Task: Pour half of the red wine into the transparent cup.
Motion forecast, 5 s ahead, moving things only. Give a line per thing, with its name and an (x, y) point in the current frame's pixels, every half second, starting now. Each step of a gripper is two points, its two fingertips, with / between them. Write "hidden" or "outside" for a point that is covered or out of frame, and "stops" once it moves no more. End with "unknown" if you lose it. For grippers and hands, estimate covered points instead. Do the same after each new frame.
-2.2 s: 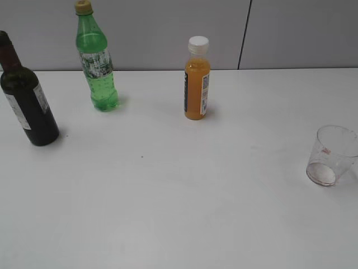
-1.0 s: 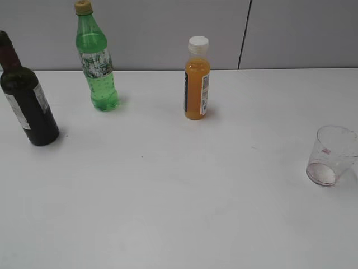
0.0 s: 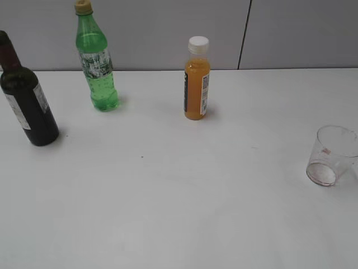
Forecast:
robot's right gripper: outside outside (357, 151)/outside (342, 160)/outside (338, 172)/outside (328, 172)/outside (324, 174)/outside (320, 178)/outside (312, 175)/(348, 174) (305, 165)/(341, 164) (304, 161)/(339, 159)

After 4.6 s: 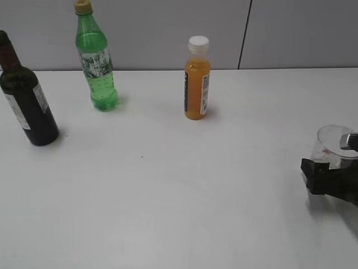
transparent cup: (332, 155) (329, 151) (327, 146) (325, 143) (319, 140) (274, 129) (193, 130) (176, 137) (158, 145) (151, 148) (149, 149)
robot's right gripper: (305, 163)/(340, 161) (304, 161)/(339, 158) (299, 155)/(332, 153) (300, 153)/(327, 151) (300, 151)/(325, 149) (244, 148)/(261, 130) (169, 155)/(175, 130) (147, 171)/(149, 147) (137, 172)/(140, 149) (141, 181)/(143, 152) (172, 178)/(174, 150)

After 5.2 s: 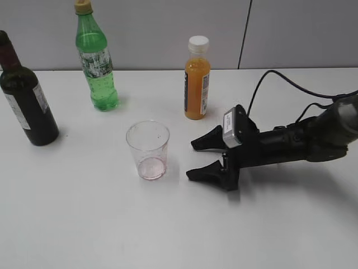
robot's right gripper: (190, 175)/(193, 148) (223, 108)/(240, 88) (308, 72)/(342, 69) (338, 62)/outside outside outside outside outside stops

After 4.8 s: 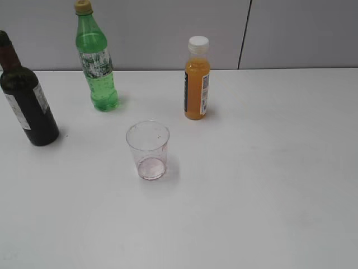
robot's left gripper: outside outside outside outside outside outside outside/(13, 116) outside/(31, 114) (6, 97)/(41, 101) (18, 98)/(52, 98) (20, 94)/(53, 93)

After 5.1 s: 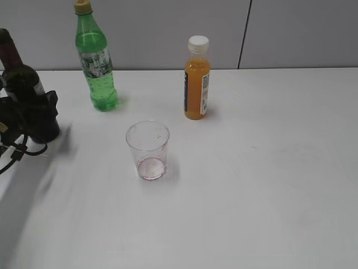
red wine bottle: (27, 94) (25, 93) (25, 93) (28, 89) (45, 104) (53, 106) (58, 93) (58, 95) (58, 97) (59, 95) (58, 89)
robot's left gripper: (22, 96)/(53, 95) (24, 96)/(51, 95) (22, 94)/(50, 95) (25, 83)/(55, 89) (34, 101)/(66, 111) (41, 99)/(72, 115) (43, 78)/(71, 99) (40, 77)/(62, 103) (44, 76)/(61, 103) (48, 75)/(60, 103) (51, 64)/(61, 93)

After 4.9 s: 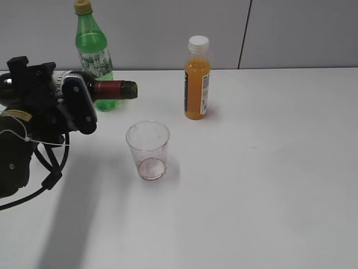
red wine bottle: (59, 88) (58, 90) (58, 90) (59, 90) (58, 90) (57, 89) (57, 88) (58, 86) (66, 78) (64, 67) (36, 65)
robot's left gripper: (50, 64)/(62, 93) (53, 64)/(60, 93) (55, 64)/(61, 93) (56, 64)/(61, 93) (54, 64)/(59, 93) (53, 63)/(58, 92) (52, 62)/(56, 91) (49, 62)/(56, 91) (56, 62)/(82, 85) (56, 66)/(88, 77) (33, 64)/(63, 68)

